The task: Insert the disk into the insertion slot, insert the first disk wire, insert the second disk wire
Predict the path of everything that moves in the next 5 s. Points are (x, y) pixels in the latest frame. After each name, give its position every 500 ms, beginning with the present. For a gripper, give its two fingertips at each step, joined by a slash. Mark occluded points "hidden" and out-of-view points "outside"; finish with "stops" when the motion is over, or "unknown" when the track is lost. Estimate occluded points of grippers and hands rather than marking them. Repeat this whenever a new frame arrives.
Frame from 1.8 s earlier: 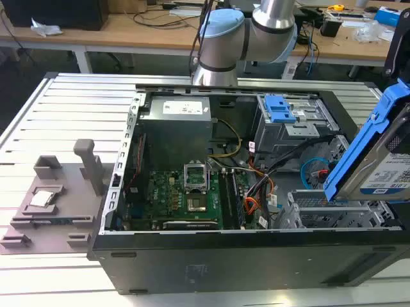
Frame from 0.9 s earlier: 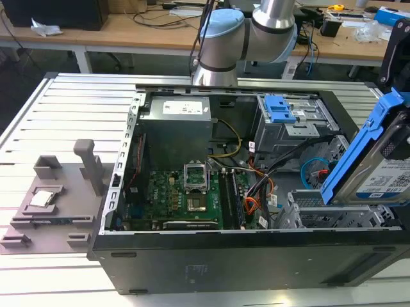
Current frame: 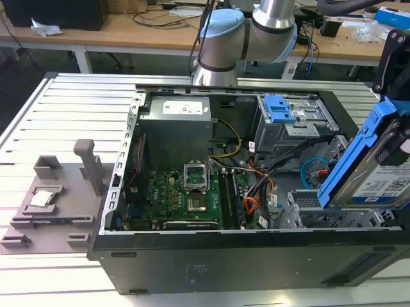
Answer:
hard disk in blue caddy: (397, 161) (392, 166) (390, 169) (388, 171) (382, 169) (376, 167) (371, 165) (365, 164) (362, 166) (358, 168) (355, 170)
black two-finger gripper: (386, 161)/(382, 153) (382, 165)/(379, 157) (379, 168)/(376, 160) (377, 170)/(374, 162) (372, 169)/(369, 161) (366, 167)/(363, 159) (361, 165)/(358, 158) (355, 164)/(352, 156) (352, 166)/(349, 158) (348, 168)/(346, 161) (345, 171)/(343, 163)

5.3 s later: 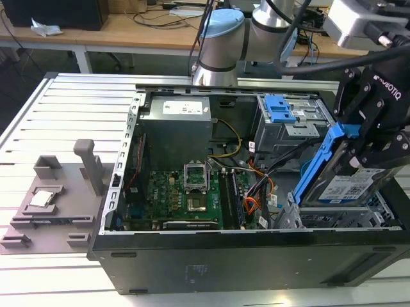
hard disk in blue caddy: (353, 171) (348, 177) (343, 185) (340, 189) (336, 194) (334, 197) (334, 197) (321, 213) (316, 220) stops
black two-finger gripper: (343, 172)/(341, 164) (339, 178)/(337, 170) (333, 185)/(331, 178) (330, 191)/(328, 183) (327, 196)/(325, 188) (324, 199)/(322, 191) (324, 199)/(322, 191) (325, 200)/(318, 183) (324, 198)/(317, 182) (322, 194)/(318, 185) (323, 193)/(320, 184)

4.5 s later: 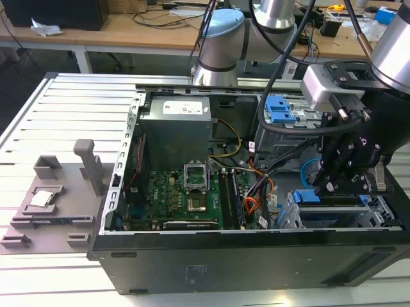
black two-finger gripper: (322, 194)/(318, 185) (323, 193)/(320, 184) (325, 191)/(322, 184) (328, 191)/(325, 183) (331, 192)/(328, 182) (335, 192)/(330, 180) (339, 193)/(333, 179) (340, 193)/(334, 178) (340, 193)/(334, 178) (343, 193)/(337, 178) (346, 191)/(339, 176)

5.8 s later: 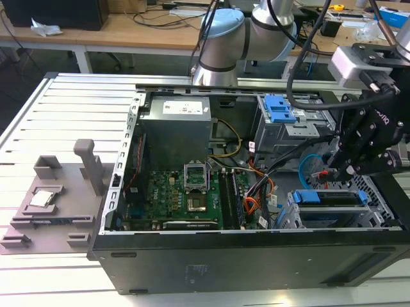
black two-finger gripper: (340, 178)/(334, 166) (338, 180)/(332, 168) (338, 183)/(332, 171) (337, 182)/(333, 174) (338, 183)/(335, 177) (341, 187)/(339, 181) (344, 190)/(341, 184) (344, 190)/(341, 185) (344, 192)/(341, 186) stops

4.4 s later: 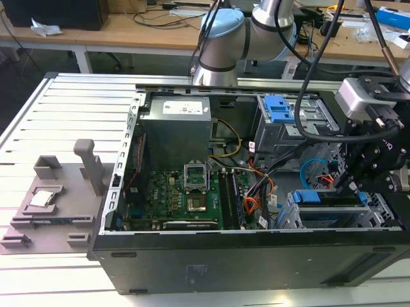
black two-finger gripper: (343, 194)/(341, 188) (344, 194)/(341, 189) (345, 196)/(342, 190) (351, 185)/(348, 180) (356, 176)/(354, 170) (358, 174)/(355, 168) (359, 173)/(356, 167) (359, 173)/(356, 166) (362, 177)/(354, 163) (351, 175)/(342, 158) (334, 171)/(327, 155)

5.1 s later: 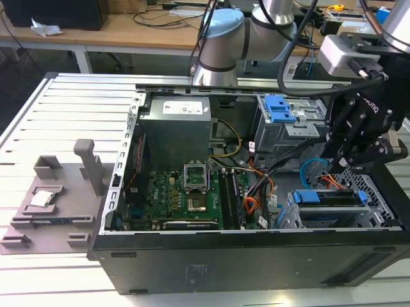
blue SATA data cable: (315, 169) (316, 167) (316, 168) (316, 171) (317, 173) (318, 175) stops
black two-finger gripper: (334, 171)/(326, 155) (332, 168)/(328, 160) (332, 170)/(330, 164) (334, 175)/(331, 169) (335, 181)/(332, 175) (336, 187)/(333, 181) (336, 189)/(333, 184) (335, 191)/(333, 186) (334, 193)/(332, 187) stops

